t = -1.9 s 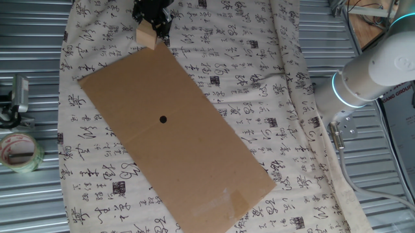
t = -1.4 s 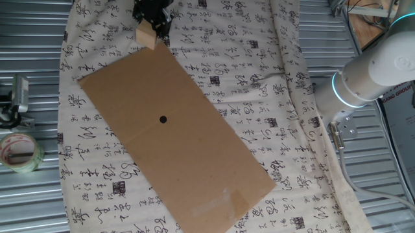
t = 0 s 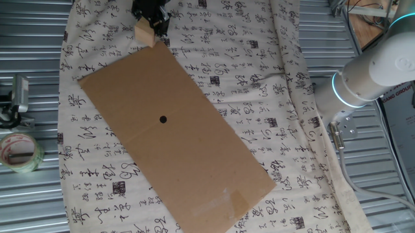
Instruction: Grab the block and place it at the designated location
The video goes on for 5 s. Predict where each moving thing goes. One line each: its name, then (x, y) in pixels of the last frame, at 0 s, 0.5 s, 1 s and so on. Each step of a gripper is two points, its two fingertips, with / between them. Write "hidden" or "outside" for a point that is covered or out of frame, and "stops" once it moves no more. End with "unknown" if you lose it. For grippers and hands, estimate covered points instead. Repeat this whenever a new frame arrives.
wooden block: (146, 32) (145, 32) (145, 37) (146, 41) (148, 47) (148, 51) stops
gripper: (155, 39)/(140, 27) (154, 40)/(140, 27) (153, 45)/(140, 31) (154, 49)/(141, 34) (156, 54)/(144, 39) (156, 59)/(145, 43) stops

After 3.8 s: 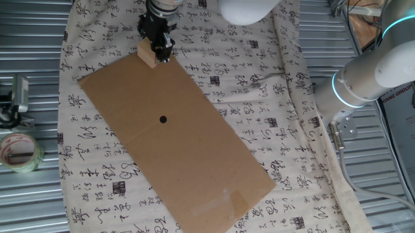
wooden block: (148, 52) (148, 52) (148, 52) (148, 52) (149, 52) (149, 52) (149, 52) (149, 55) (148, 60) (148, 63) (149, 68)
gripper: (157, 60)/(145, 44) (157, 60)/(145, 44) (157, 60)/(145, 44) (157, 60)/(145, 45) (158, 60)/(145, 45) (158, 59)/(144, 45) (158, 60)/(144, 45) (157, 62)/(144, 46) (157, 67)/(145, 51) (157, 71)/(146, 54) (157, 77)/(146, 60)

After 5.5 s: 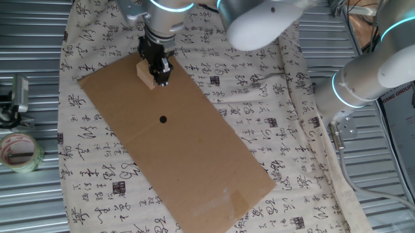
wooden block: (148, 74) (151, 80) (154, 86) (157, 92) (159, 93) (161, 95) stops
gripper: (156, 82)/(146, 64) (158, 90)/(149, 72) (161, 95)/(152, 77) (164, 100)/(155, 82) (166, 103)/(157, 84) (168, 104)/(159, 86) stops

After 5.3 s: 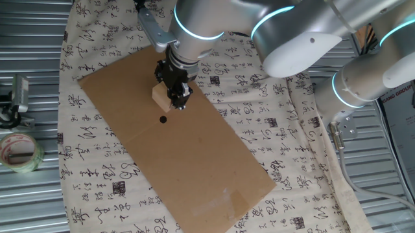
wooden block: (163, 96) (163, 96) (163, 96) (163, 96) (163, 96) (163, 96) (163, 96) (163, 97) (162, 100) (159, 104) (157, 105)
gripper: (172, 105)/(161, 87) (173, 105)/(159, 88) (173, 105)/(159, 88) (173, 104)/(160, 87) (173, 105)/(159, 89) (173, 105)/(160, 88) (173, 105)/(160, 88) (173, 105)/(160, 88) (170, 109)/(158, 91) (168, 111)/(155, 94) (166, 113)/(153, 95)

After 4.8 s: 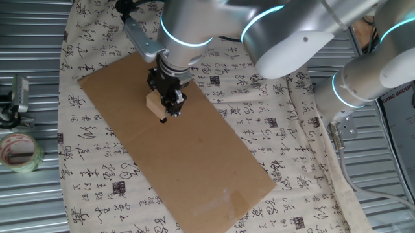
wooden block: (158, 104) (156, 106) (152, 109) (151, 110) (151, 111) (153, 111) stops
gripper: (167, 112)/(154, 94) (165, 114)/(152, 96) (161, 117)/(149, 99) (160, 118)/(148, 100) (161, 119)/(149, 101) (162, 119)/(150, 101) stops

